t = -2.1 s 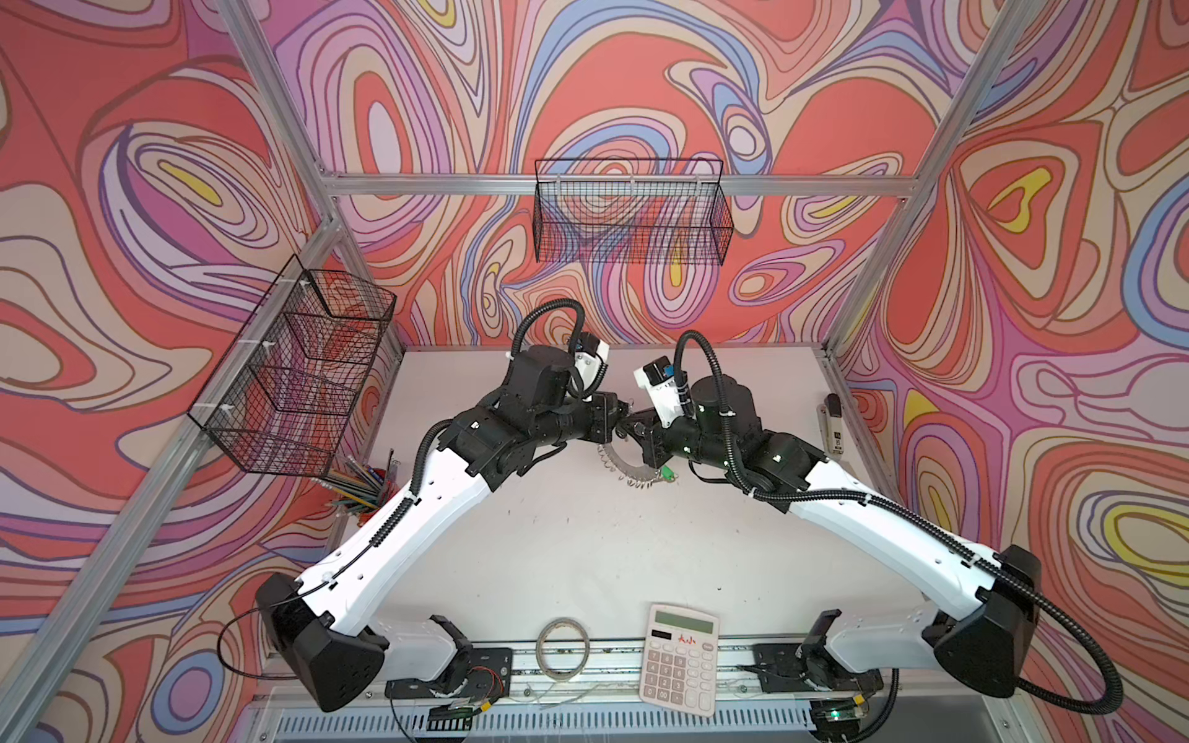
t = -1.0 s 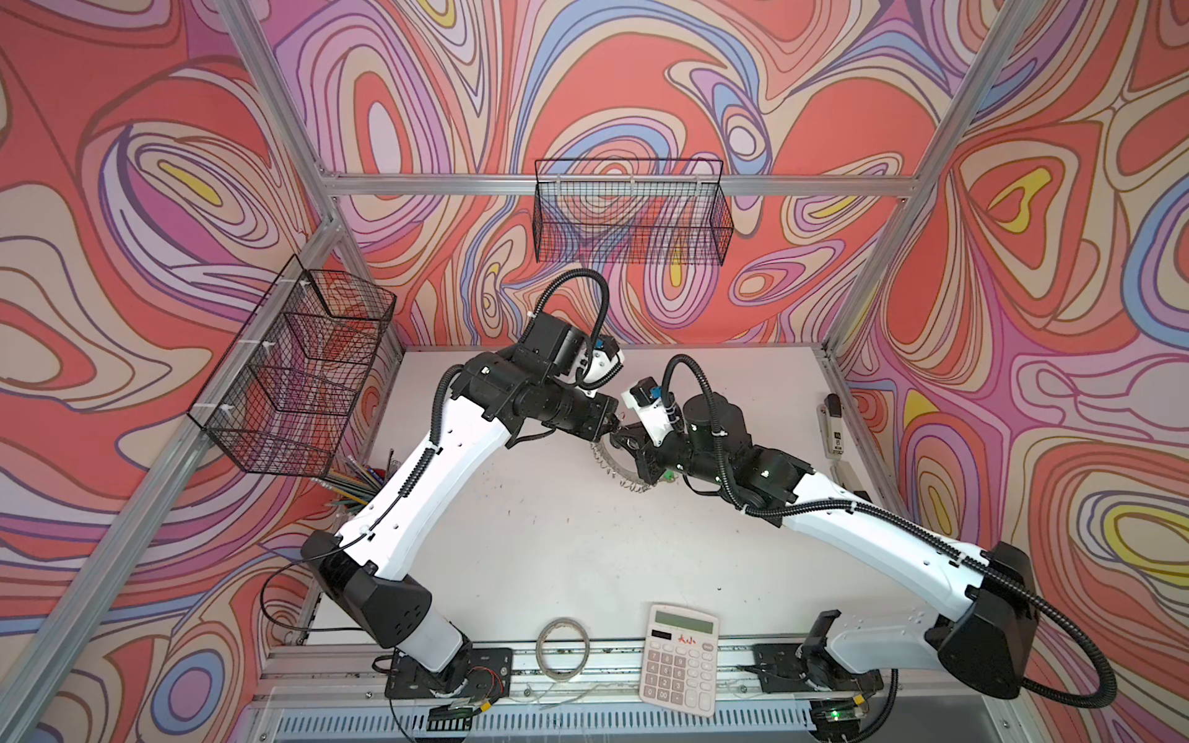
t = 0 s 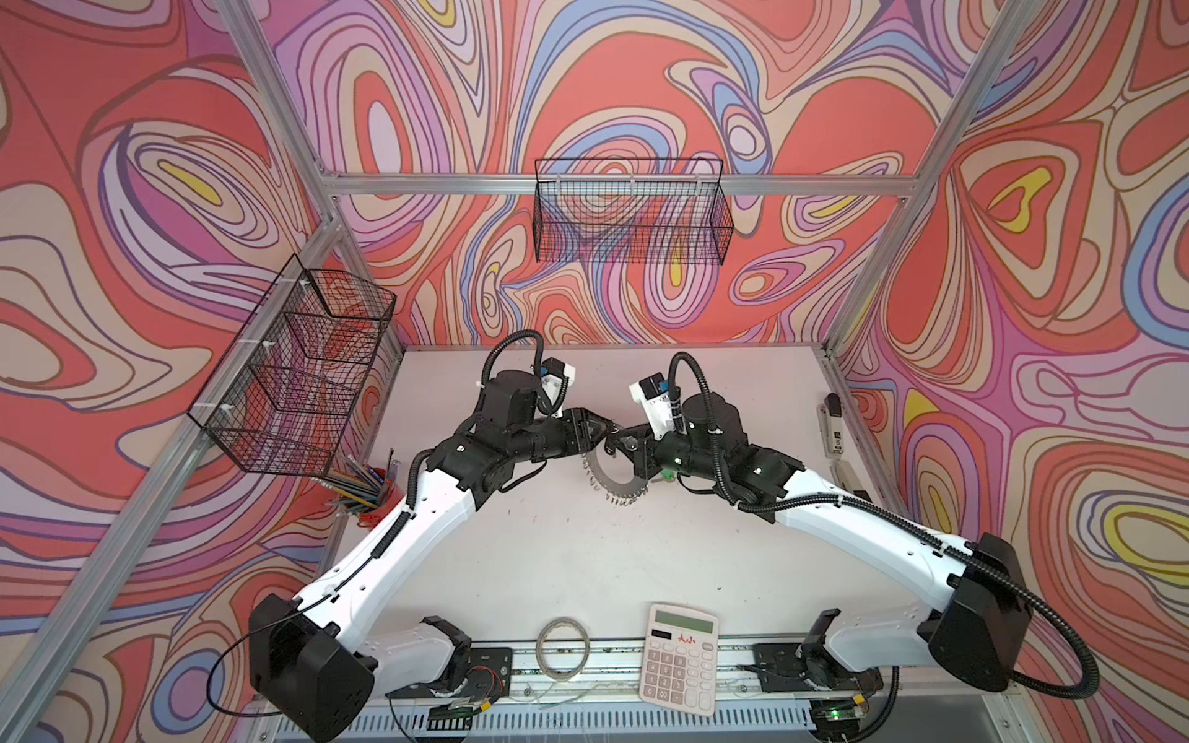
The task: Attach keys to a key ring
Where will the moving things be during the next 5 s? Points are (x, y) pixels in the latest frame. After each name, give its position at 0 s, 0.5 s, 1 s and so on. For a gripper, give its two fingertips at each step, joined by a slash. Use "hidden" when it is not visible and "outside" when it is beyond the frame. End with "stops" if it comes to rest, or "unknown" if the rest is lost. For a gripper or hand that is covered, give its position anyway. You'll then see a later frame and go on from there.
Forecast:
large metal key ring disc: (617, 464) (617, 461) (615, 457) (609, 459) (609, 450) (610, 432) (611, 414) (614, 398) (627, 391) (623, 405) (620, 428)
black-tagged key: (611, 444) (609, 442) (609, 438) (602, 442) (606, 433) (609, 414) (612, 394) (618, 378) (630, 373) (622, 397) (604, 432)
robot's left gripper: (603, 428)/(612, 426) (612, 421)/(615, 421) (611, 417)/(611, 417) (600, 426)/(600, 426) (562, 409)/(584, 417) (558, 429)/(573, 428) (584, 425)/(591, 424) (596, 422)/(596, 422) (570, 417)/(575, 414) (550, 393)/(558, 384) (563, 407)/(573, 395)
robot's right gripper: (611, 438)/(611, 438) (610, 436)/(610, 436) (610, 432)/(610, 432) (602, 437)/(602, 437) (606, 426)/(606, 426) (617, 386)/(617, 386) (617, 376)/(617, 376) (621, 372)/(621, 372) (624, 372)/(624, 372) (618, 405)/(618, 405) (595, 435)/(595, 435)

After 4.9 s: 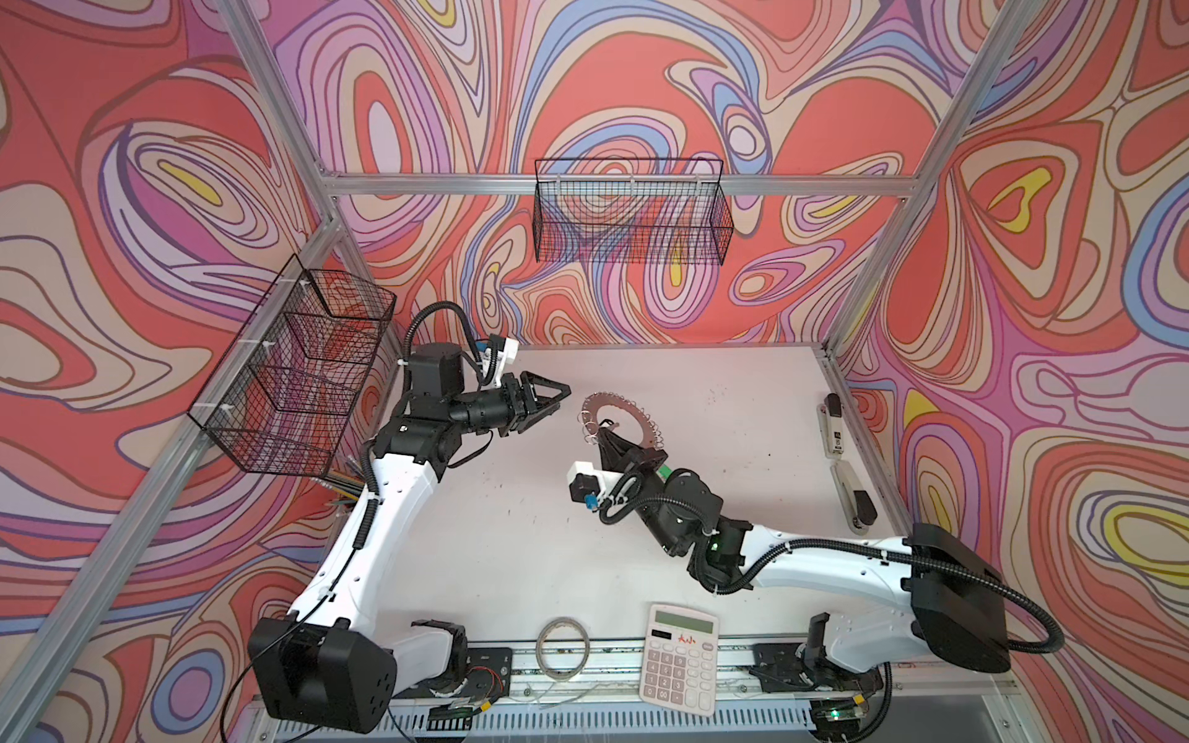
large metal key ring disc: (621, 427) (616, 431) (611, 435) (611, 421) (602, 401) (601, 400) (601, 398) (604, 398) (604, 398) (593, 388) (592, 389)
black-tagged key: (606, 431) (598, 437) (591, 444) (590, 450) (582, 452) (572, 451) (574, 451) (583, 457) (589, 461) (570, 444) (563, 437)
robot's left gripper: (560, 403)/(569, 392) (570, 418)/(577, 409) (585, 422)/(585, 422) (583, 408)/(583, 408) (578, 394)/(578, 393) (572, 390)/(572, 390) (578, 391)/(578, 391) (576, 389)/(576, 389) (572, 387)/(572, 387) stops
robot's right gripper: (599, 433)/(599, 433) (586, 444)/(586, 444) (583, 451)/(583, 451) (584, 474)/(601, 438) (623, 402)/(657, 376) (626, 414)/(641, 410) (622, 410)/(623, 409) (621, 406)/(621, 406) (652, 412)/(660, 408) (664, 448)/(673, 445) (679, 482)/(690, 479)

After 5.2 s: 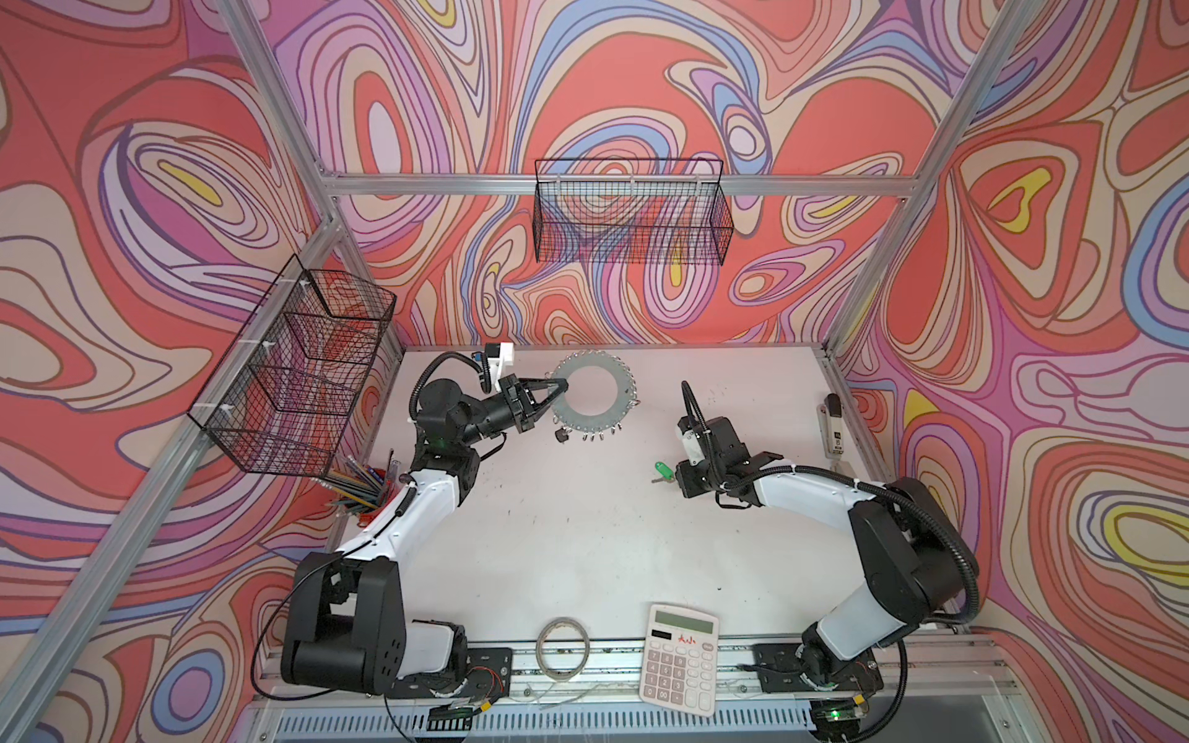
green-tagged key: (663, 474) (664, 471) (665, 467) (664, 466) (663, 467) (663, 467) (665, 466) (667, 459) (630, 440) (608, 453) (604, 444)
black-tagged key: (561, 435) (570, 441) (578, 447) (582, 448) (580, 447) (580, 447) (581, 446) (580, 446) (568, 437) (567, 430) (576, 433)
robot's left gripper: (567, 385)/(567, 385) (566, 385)/(566, 385) (566, 385)/(566, 385) (566, 385)/(566, 385) (566, 385)/(566, 385) (566, 385)/(566, 385) (566, 385)/(566, 385) (566, 385)/(566, 385) (555, 369)/(555, 369) stops
robot's right gripper: (677, 477)/(685, 474) (674, 477)/(681, 475) (673, 474)/(673, 474) (671, 476)/(671, 476) (671, 471)/(675, 469) (671, 474)/(677, 471) (671, 478)/(674, 477) (673, 471)/(673, 471) (640, 434)/(640, 434) (614, 445)/(614, 445) (604, 435)/(604, 435)

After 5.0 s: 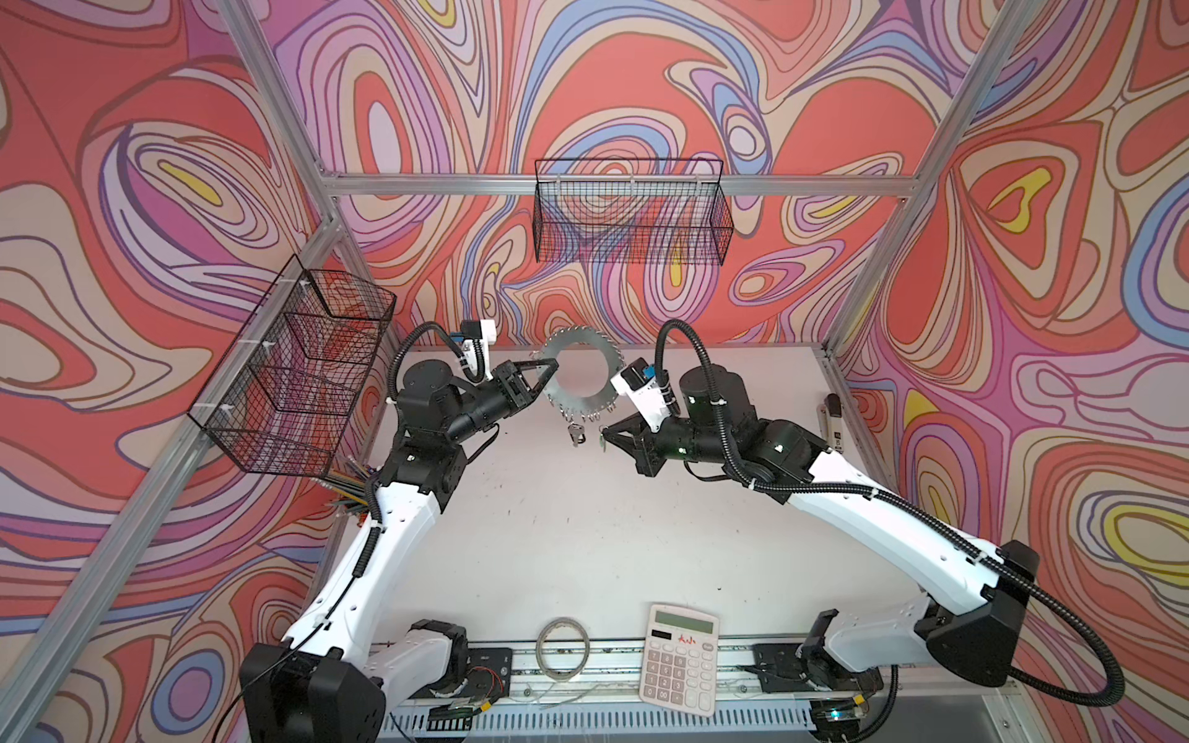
robot's right gripper: (604, 435)/(604, 435) (600, 436)/(600, 436) (600, 435)/(600, 435) (600, 434)/(600, 434) (600, 433)/(600, 433) (602, 431)/(602, 431) (603, 427)/(603, 427) (603, 427)/(603, 427) (608, 429)/(608, 429) (602, 435)/(602, 435) (621, 416)/(624, 413)

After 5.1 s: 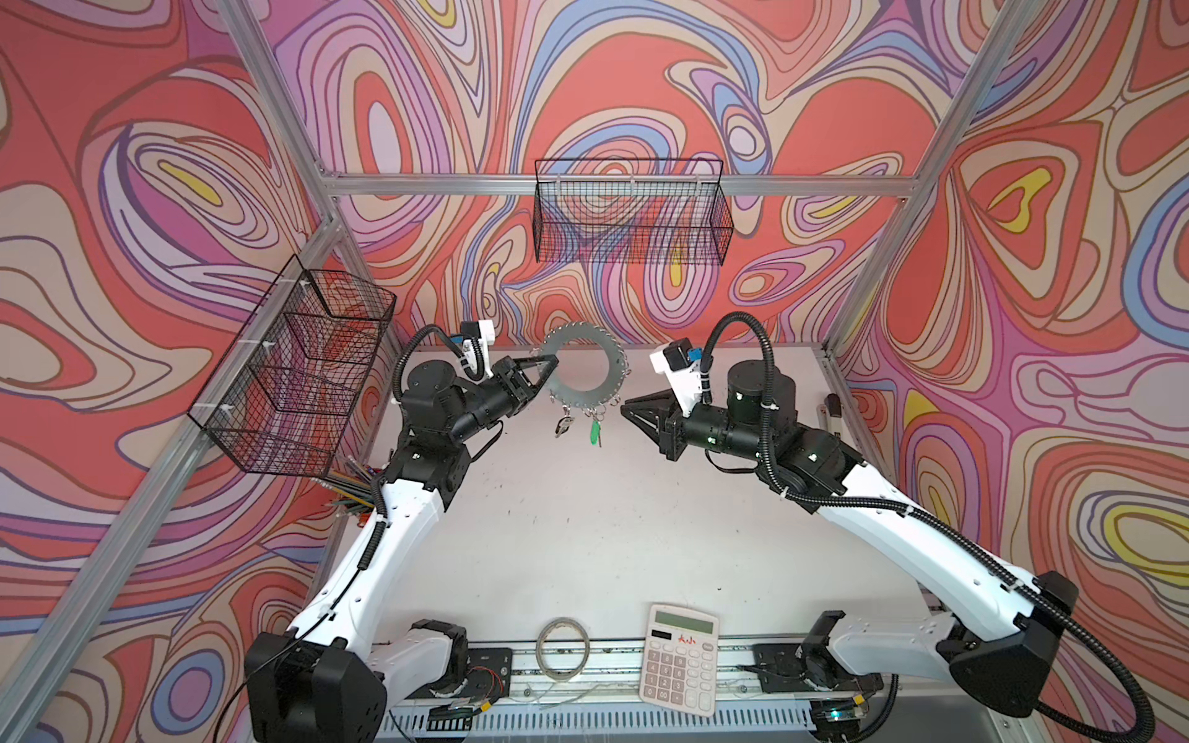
large metal key ring disc: (583, 366) (582, 367) (582, 367) (582, 366) (582, 366) (580, 366) (583, 378) (595, 409) (623, 490) (620, 485) (628, 468)
green-tagged key: (594, 431) (600, 424) (601, 425) (600, 425) (600, 425) (600, 427) (602, 439) (607, 452) (619, 471) (622, 478) (631, 466)
black-tagged key: (563, 424) (578, 425) (578, 424) (577, 424) (574, 425) (572, 425) (566, 436) (579, 458) (606, 528) hidden hidden
robot's left gripper: (556, 360)/(556, 360) (555, 360)/(555, 360) (555, 361)/(555, 361) (555, 361)/(555, 361) (555, 361)/(555, 361) (554, 360)/(554, 360) (558, 371)/(559, 370) (566, 386)/(570, 381) (570, 426)/(574, 415) (574, 430)/(582, 426) (604, 480)/(614, 482)
robot's right gripper: (622, 410)/(625, 407) (606, 412)/(609, 409) (602, 413)/(609, 406) (599, 412)/(605, 406) (599, 409)/(602, 406) (599, 408)/(599, 408) (603, 421)/(603, 421) (601, 434)/(601, 434) (601, 450)/(601, 450) (624, 452)/(624, 452) (633, 445)/(633, 445)

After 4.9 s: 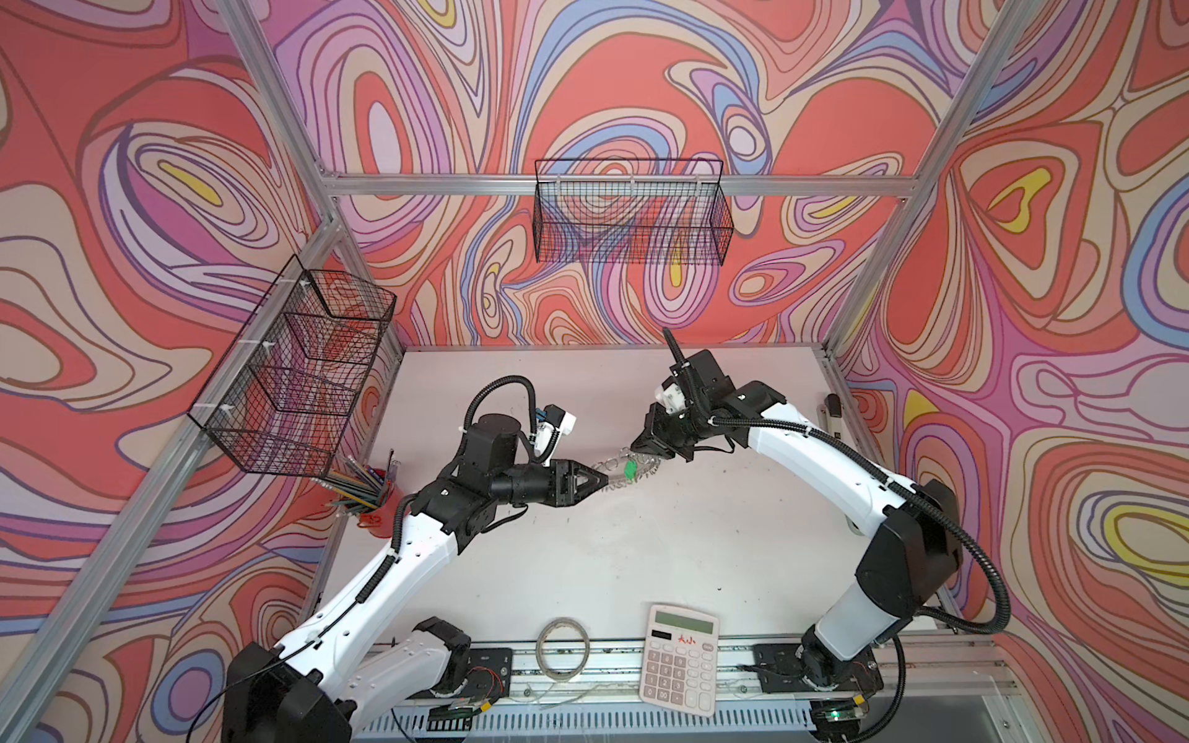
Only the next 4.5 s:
robot's left gripper: (597, 480)/(607, 481) (630, 491)/(644, 495) (627, 472)/(646, 479) (632, 470)/(650, 479) (631, 465)/(645, 473) (633, 459)/(641, 463) (633, 462)/(634, 462) (625, 475)/(625, 475) stops
robot's right gripper: (633, 447)/(633, 447) (638, 437)/(638, 437) (640, 439)/(640, 439) (638, 441)/(638, 441) (637, 440)/(637, 440) (636, 442)/(636, 442) (637, 442)/(637, 442) (635, 433)/(635, 433) (639, 424)/(649, 425) (635, 458)/(651, 443)

